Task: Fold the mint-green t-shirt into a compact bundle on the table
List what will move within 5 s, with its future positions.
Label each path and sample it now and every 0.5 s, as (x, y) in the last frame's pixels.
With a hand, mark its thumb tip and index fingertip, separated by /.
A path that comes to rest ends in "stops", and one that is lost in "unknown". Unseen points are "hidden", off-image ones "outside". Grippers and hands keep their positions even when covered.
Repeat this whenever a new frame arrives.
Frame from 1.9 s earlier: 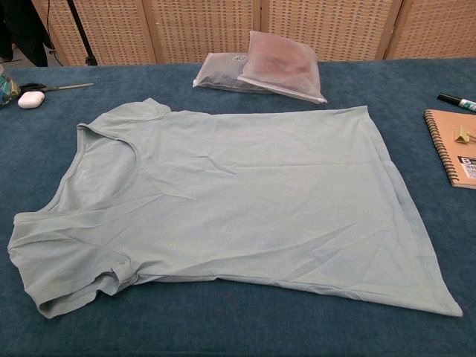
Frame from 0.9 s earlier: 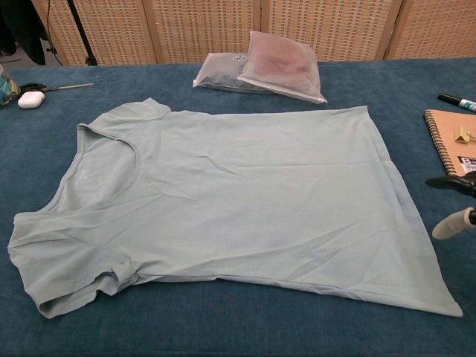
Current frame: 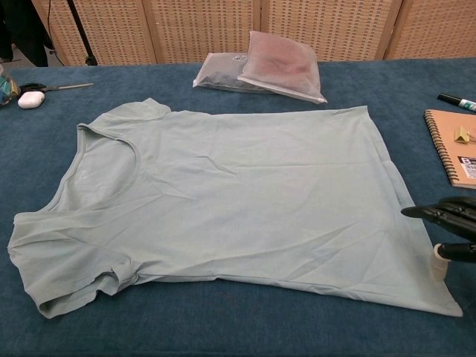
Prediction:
mint-green t-shirt: (232, 206) (232, 206) (231, 205) (231, 205) (231, 205) (231, 205) (231, 205) (231, 205) (231, 205) (231, 205) (229, 216)
left robot hand: outside outside outside outside outside (0, 279)/(18, 242) (21, 297)/(37, 266) (37, 296)/(49, 278) (43, 291)/(49, 284) (37, 289)/(42, 285) (0, 306)/(7, 301)
right robot hand: (475, 323)/(437, 280) (459, 318)/(420, 280) (448, 305)/(415, 282) (437, 293)/(422, 286) (434, 288)/(424, 284) (435, 282)/(425, 279) (436, 279)/(427, 276) (437, 278)/(427, 276) (437, 278)/(428, 275) (435, 280)/(425, 278) (440, 327)/(427, 323)

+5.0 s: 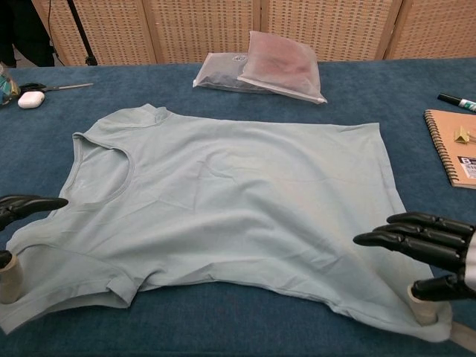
mint-green t-shirt: (229, 216) (227, 236) (229, 234) (228, 216) (225, 197) (225, 184) (226, 181) (226, 179) (226, 178) (223, 177) (219, 174)
left robot hand: (0, 306)/(7, 301) (0, 339)/(0, 333) (0, 288)/(0, 281) (7, 217)/(8, 210) (41, 158)/(47, 153) (77, 117)/(84, 114) (91, 115)/(98, 111) (92, 113)/(98, 110) (94, 111)/(100, 107) (87, 112)/(92, 108) (85, 120)/(89, 115)
right robot hand: (440, 327)/(427, 323) (469, 349)/(454, 348) (474, 306)/(464, 302) (468, 239)/(460, 233) (428, 177)/(420, 170) (389, 136)/(382, 128) (377, 137)/(370, 129) (382, 146)/(375, 138) (402, 155)/(369, 91) (475, 145)/(440, 71) outside

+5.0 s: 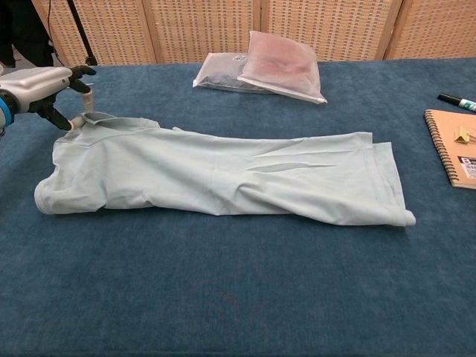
mint-green t-shirt: (219, 174) (221, 176) (221, 176) (221, 176) (222, 176) (222, 176) (223, 176) (224, 176) (223, 176) (205, 176) (128, 172)
left robot hand: (85, 120)/(89, 115) (92, 118)/(106, 65) (36, 151)/(65, 125) (47, 164)/(73, 146) (63, 171)/(86, 152) (71, 172)/(93, 155) (79, 167)/(95, 156) (81, 159)/(94, 156) (80, 153)/(90, 152) (53, 145)/(62, 144) outside

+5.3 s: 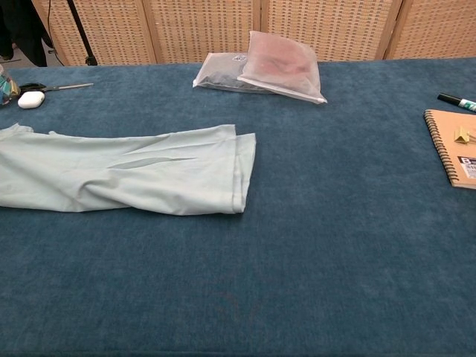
mint-green t-shirt: (74, 169) (48, 170) (89, 162) (118, 162) (127, 169) (128, 171) stops
left robot hand: outside outside (0, 74)/(2, 70) (106, 91)/(117, 88) (162, 122)/(173, 122) (177, 137)/(197, 124) (149, 142)/(193, 92) (132, 149)/(180, 95) (155, 166)/(210, 118) (177, 176)/(233, 130) (186, 180)/(242, 136)

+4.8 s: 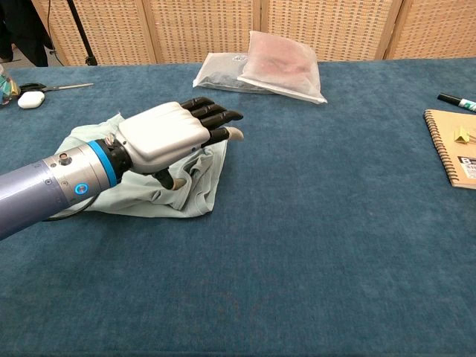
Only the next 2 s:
left robot hand: (186, 181)/(242, 139) (185, 177)/(240, 131) (145, 155)/(189, 91) (80, 134)/(109, 61) (25, 132)/(42, 54)

